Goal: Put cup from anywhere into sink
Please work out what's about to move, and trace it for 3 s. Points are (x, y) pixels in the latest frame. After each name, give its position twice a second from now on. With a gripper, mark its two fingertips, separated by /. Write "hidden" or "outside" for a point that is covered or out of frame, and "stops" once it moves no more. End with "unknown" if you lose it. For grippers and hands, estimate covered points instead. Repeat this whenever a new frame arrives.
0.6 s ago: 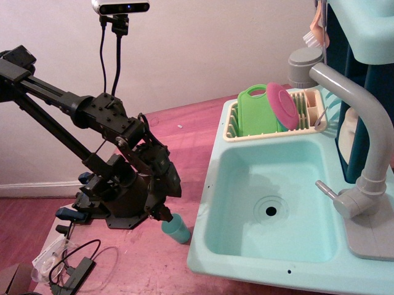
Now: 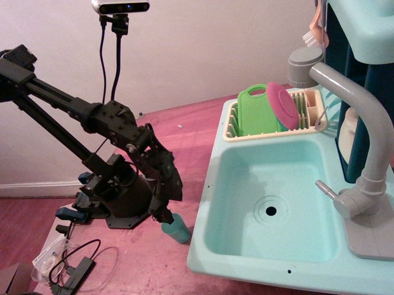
teal plastic cup: (176, 229) (179, 227) (181, 226) (180, 220) (198, 213) (221, 207) (235, 203)
black robot gripper: (170, 224)/(172, 219) (176, 224)/(179, 219) (182, 224)/(186, 219) (182, 219)/(187, 214) (199, 212)/(204, 207) (223, 205)/(227, 201) (236, 202)/(241, 197)

